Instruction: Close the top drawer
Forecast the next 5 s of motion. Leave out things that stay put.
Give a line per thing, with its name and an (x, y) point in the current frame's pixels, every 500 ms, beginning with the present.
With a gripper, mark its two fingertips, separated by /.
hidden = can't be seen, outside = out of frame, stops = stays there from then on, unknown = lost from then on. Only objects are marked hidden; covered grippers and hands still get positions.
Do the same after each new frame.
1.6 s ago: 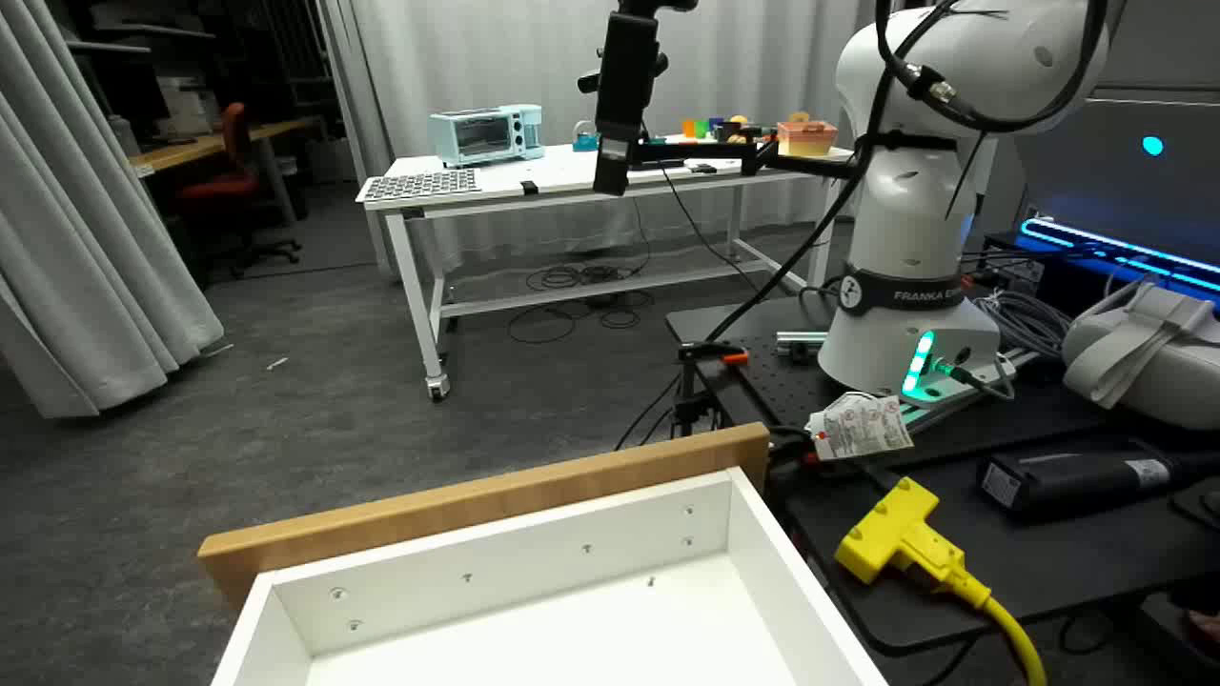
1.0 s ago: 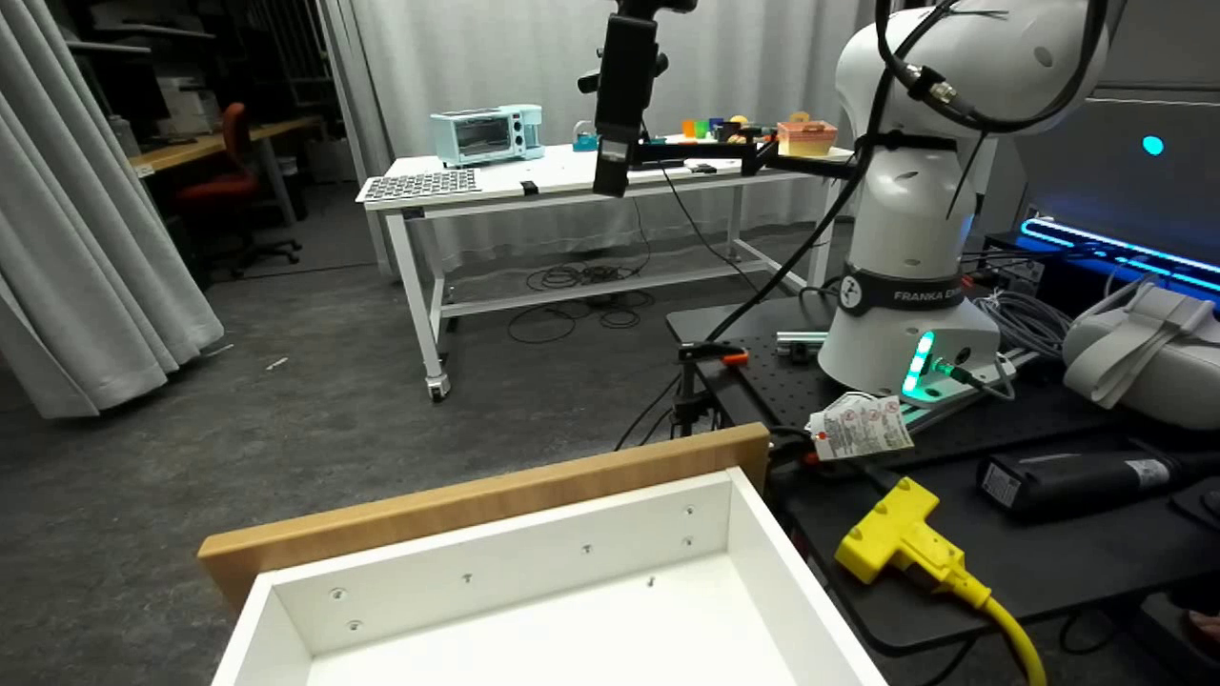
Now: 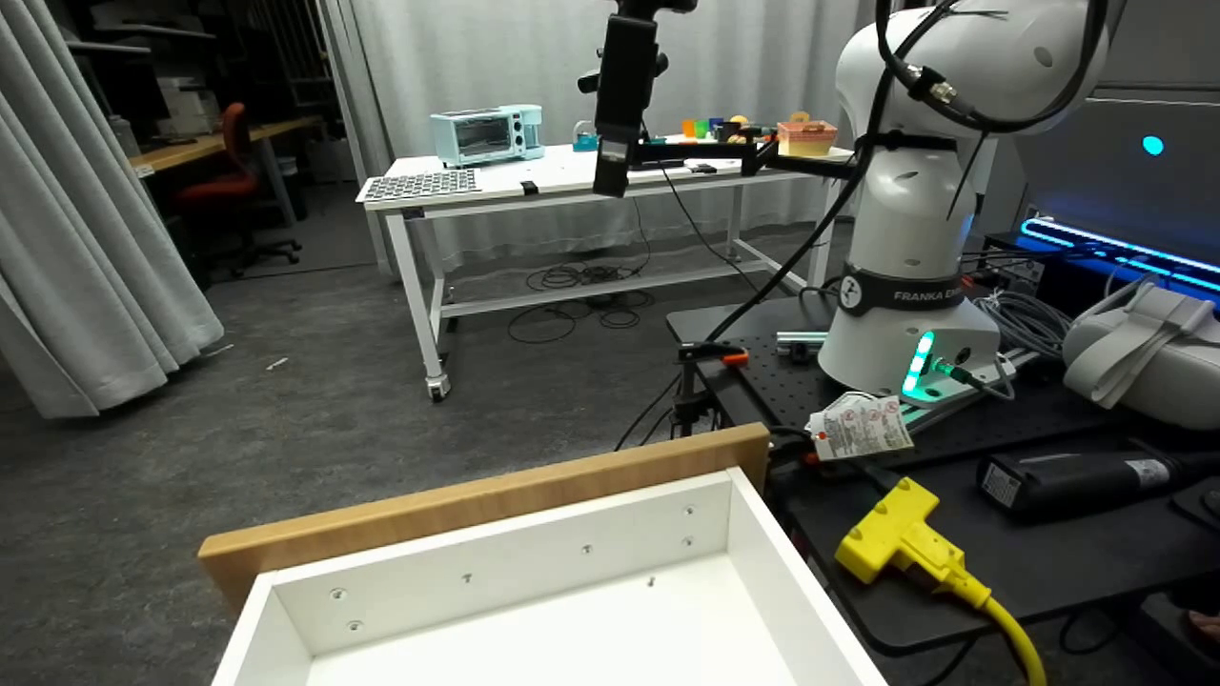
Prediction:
black two-finger gripper: (608, 194)/(612, 181) (609, 201)/(613, 186) (609, 207)/(613, 191) (610, 214)/(614, 197) (612, 228)/(615, 207) (613, 248)/(615, 223) (609, 294)/(610, 264) (605, 341)/(605, 304) (586, 370)/(587, 330) (563, 393)/(565, 352) (539, 417)/(543, 373)

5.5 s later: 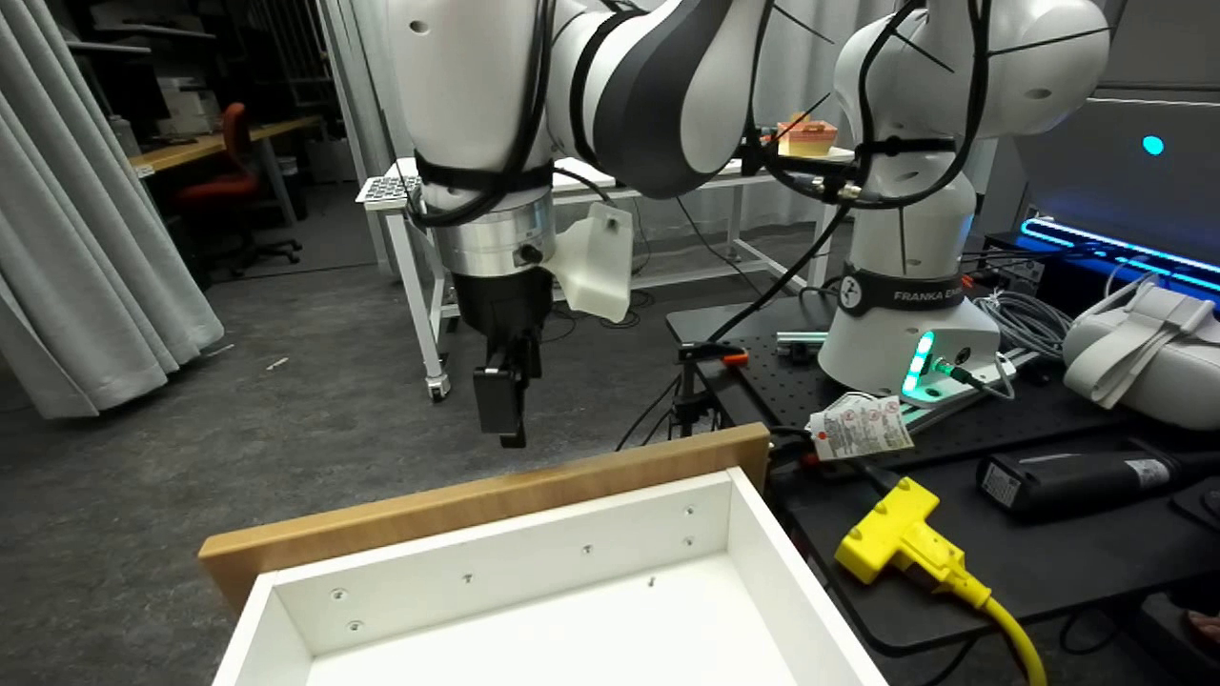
white drawer with wooden front: (534, 595) (534, 595) (536, 604) (550, 634) (617, 664) (705, 680) hidden hidden hidden hidden hidden
black two-finger gripper: (513, 446)/(522, 398) (499, 486)/(508, 435) (490, 518)/(501, 467) (499, 570)/(511, 515) (531, 639)/(539, 584) (564, 684)/(568, 636) outside outside outside outside (689, 650)/(626, 627)

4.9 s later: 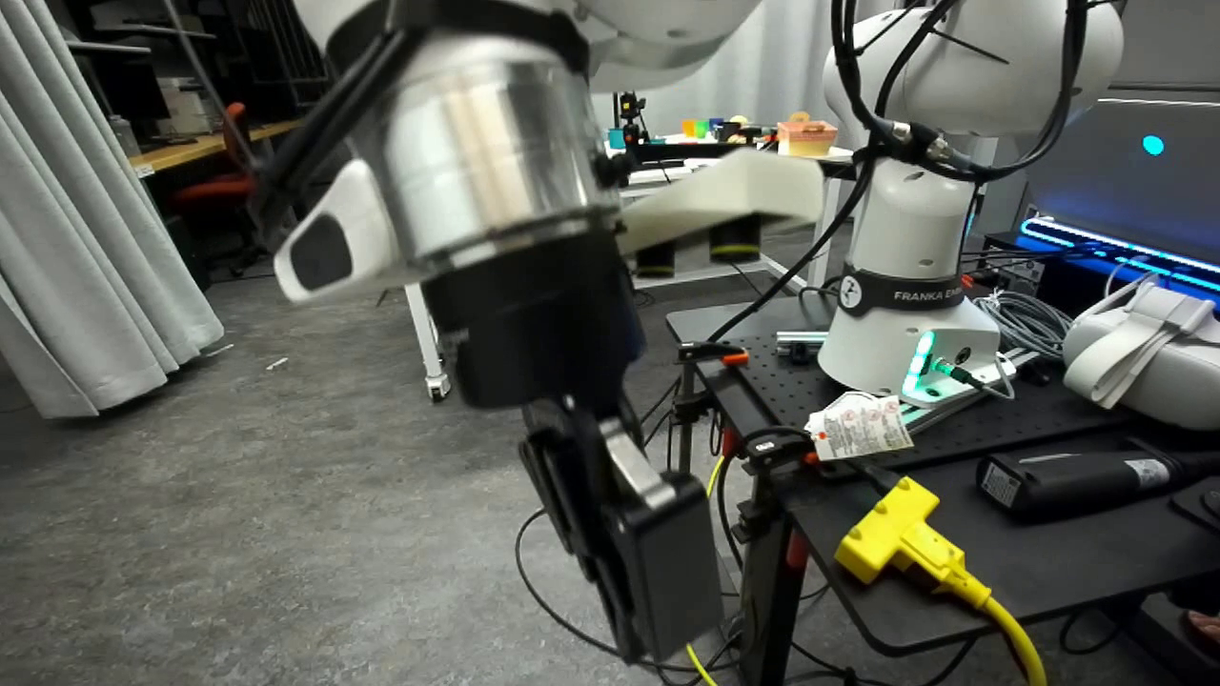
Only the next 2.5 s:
black two-finger gripper: (698, 684)/(639, 657) (666, 559)/(593, 544) (634, 433)/(548, 430) (604, 316)/(505, 324) (603, 311)/(503, 319) (602, 305)/(501, 315)

